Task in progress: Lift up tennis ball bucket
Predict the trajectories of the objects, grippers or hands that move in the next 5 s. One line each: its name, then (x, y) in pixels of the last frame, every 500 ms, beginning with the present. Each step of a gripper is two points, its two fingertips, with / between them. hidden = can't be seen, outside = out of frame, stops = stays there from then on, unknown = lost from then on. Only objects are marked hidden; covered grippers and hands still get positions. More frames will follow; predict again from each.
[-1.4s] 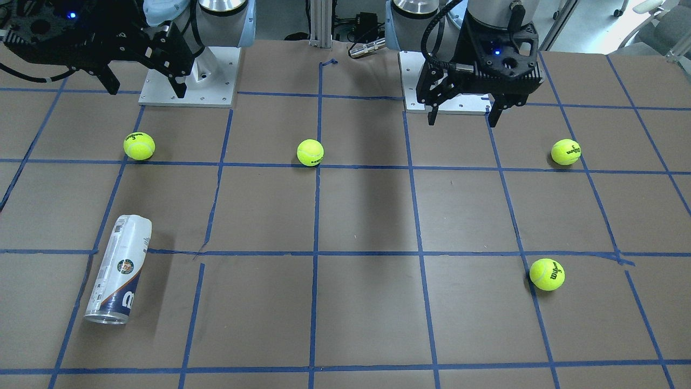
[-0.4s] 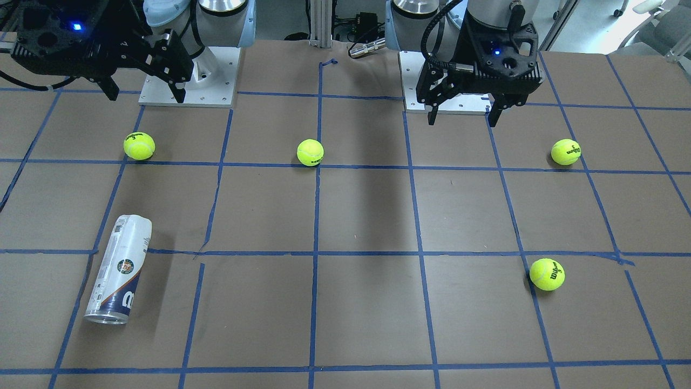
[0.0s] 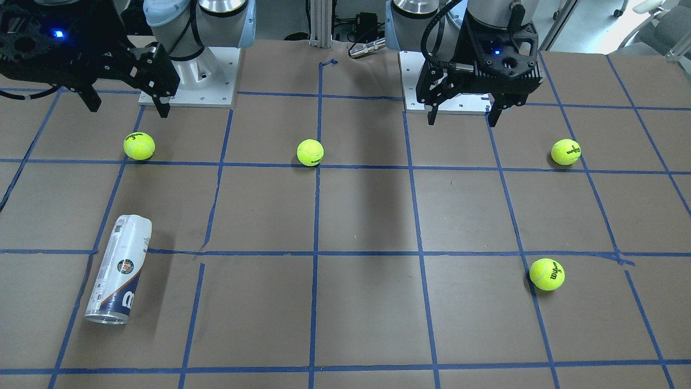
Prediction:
white tennis ball can: (119, 269) (119, 269) (119, 269) (119, 269) (119, 269) (119, 269) (119, 267) (120, 266) (129, 264) (160, 254) hidden
robot's right gripper: (164, 115)/(101, 110) (128, 167)/(66, 157) (95, 258)/(40, 244) (109, 300)/(62, 286) (126, 300)/(82, 288) (126, 305)/(84, 293) (121, 318)/(80, 306) (122, 317)/(86, 308) (136, 315)/(100, 312) (178, 298)/(138, 306) (232, 276)/(193, 294)

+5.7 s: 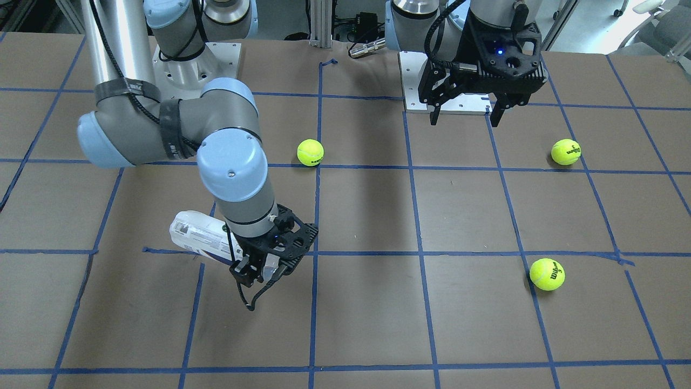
white tennis ball can: (223, 242) (251, 248) (279, 254) (300, 253) (314, 245) (325, 239) (327, 239) (329, 239) stops
robot's left gripper: (490, 124)/(435, 123) (491, 124)/(436, 123) (491, 124)/(436, 123) (492, 124)/(436, 123) (492, 124)/(436, 123) (492, 123)/(437, 123) (488, 123)/(433, 121) (468, 135)/(417, 131) (447, 166)/(401, 161) (408, 207)/(372, 200) (393, 225)/(362, 220)
robot's right gripper: (282, 248)/(260, 278) (314, 248)/(303, 279) (338, 241)/(335, 272) (351, 234)/(350, 264) (361, 228)/(361, 257) (374, 217)/(370, 252) (368, 221)/(363, 257) (330, 227)/(316, 267) (264, 205)/(226, 239) (235, 156)/(180, 169) (196, 147)/(134, 146)

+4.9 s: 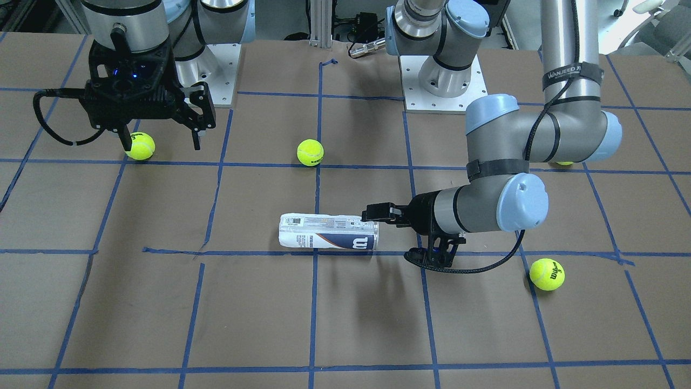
white tennis ball can: (328, 233) (328, 233) (328, 233) (346, 246) (368, 263) (381, 273) (393, 284) (399, 288) stops
robot's left gripper: (395, 222)/(364, 217) (379, 230)/(351, 224) (362, 234)/(346, 230) (357, 243)/(354, 243) (377, 265)/(375, 265) (406, 288)/(403, 288) (384, 286)/(381, 286) (380, 288)/(378, 288) (387, 287)/(371, 284) (405, 270)/(354, 260) (423, 195)/(367, 185)
robot's right gripper: (197, 147)/(134, 148) (193, 145)/(135, 141) (181, 149)/(123, 143) (180, 151)/(122, 144) (177, 150)/(118, 142) (176, 150)/(118, 142) (176, 150)/(118, 142) (178, 150)/(120, 141) (198, 146)/(142, 142) (198, 139)/(142, 135) (199, 140)/(143, 136)

